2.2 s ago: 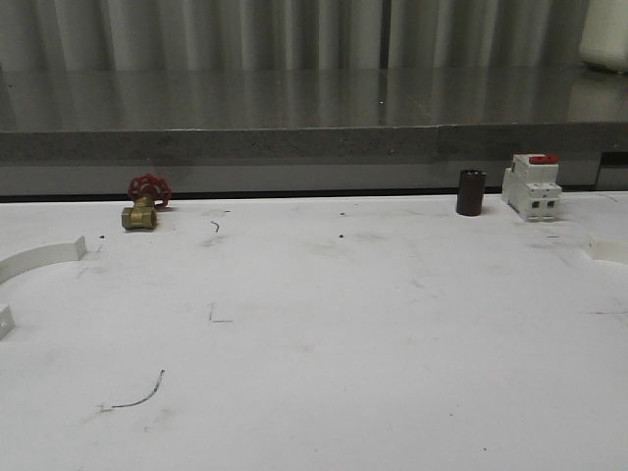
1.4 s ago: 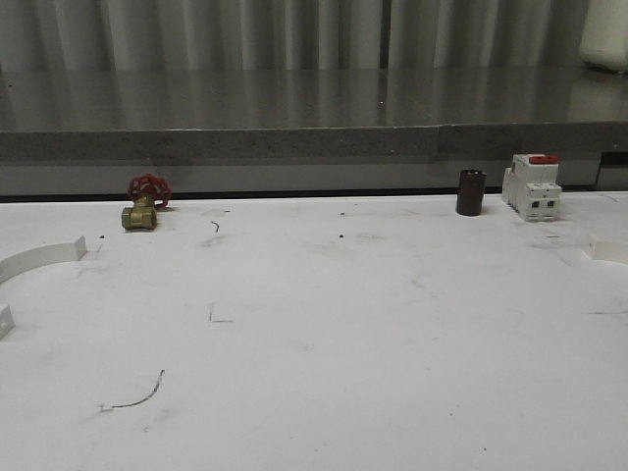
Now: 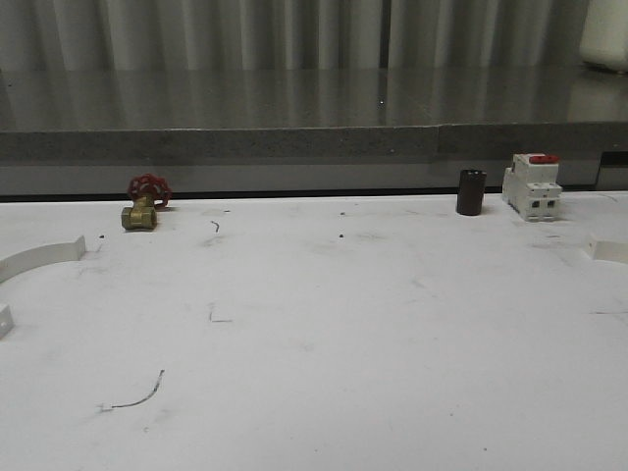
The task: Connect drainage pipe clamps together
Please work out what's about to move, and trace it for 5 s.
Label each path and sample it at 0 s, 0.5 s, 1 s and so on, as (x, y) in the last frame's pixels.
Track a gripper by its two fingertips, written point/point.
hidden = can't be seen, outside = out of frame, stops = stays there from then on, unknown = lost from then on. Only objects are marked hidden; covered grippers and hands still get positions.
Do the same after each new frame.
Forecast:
white half-ring pipe clamp: (22, 282) (22, 282) (22, 282) (22, 282) (22, 281) (40, 259) (129, 228) (311, 201) (333, 264) (339, 284) (340, 289)
robot's left gripper: outside outside outside outside outside/(7, 287) outside (88, 188)/(101, 190) (266, 184)/(281, 188) (290, 257)/(305, 258) (293, 278)/(308, 279) (289, 284)/(317, 284)

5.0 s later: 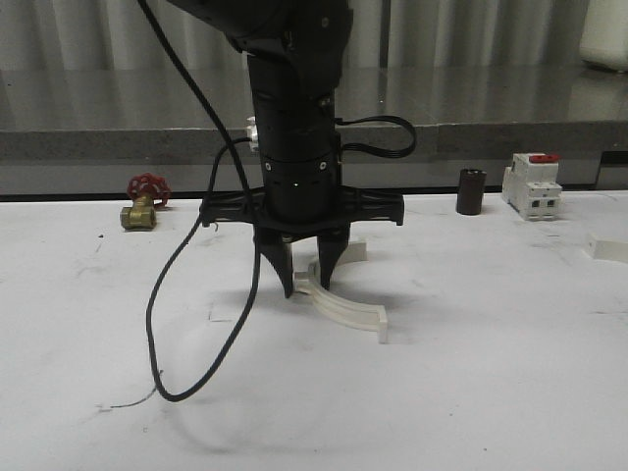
white half-ring pipe clamp: (620, 255) (620, 255) (620, 255) (620, 255) (620, 255) (620, 255) (620, 255) (620, 255) (621, 254) (622, 235) (619, 127)
robot's left gripper: (289, 284)/(317, 284) (286, 228)/(320, 232) outside outside outside stops

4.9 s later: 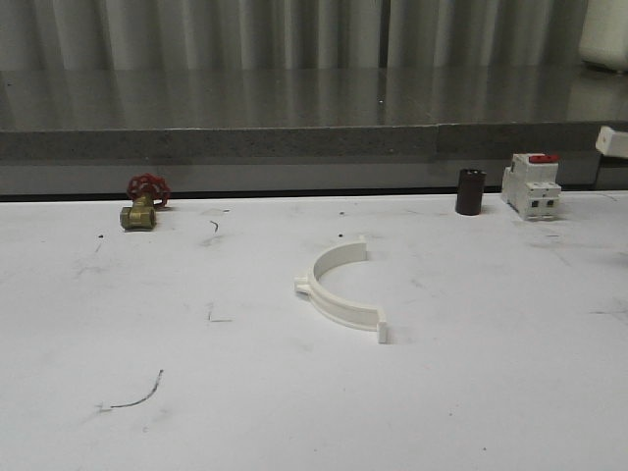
white half-ring pipe clamp: (624, 149) (584, 67) (501, 169) (437, 256) (418, 274) (412, 285) stops
robot's right gripper: outside outside (515, 181)/(543, 182) (459, 257)/(484, 259) (438, 273)/(462, 275) (438, 280)/(462, 282) (436, 283)/(460, 284) (429, 283)/(462, 285) (428, 281)/(461, 284) (484, 130)/(516, 125) outside

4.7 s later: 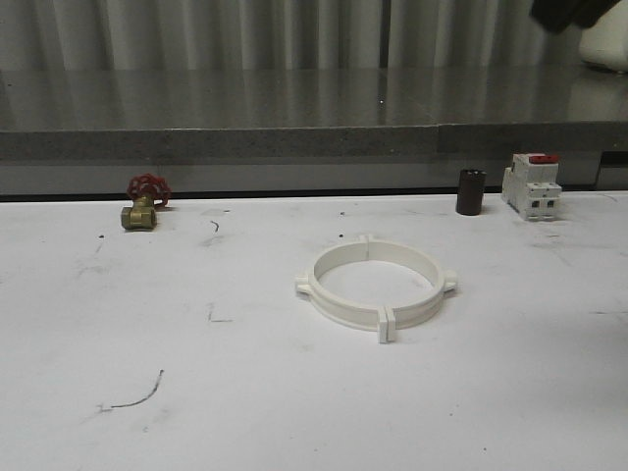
robot's right gripper: (546, 22)/(578, 18) outside outside stops

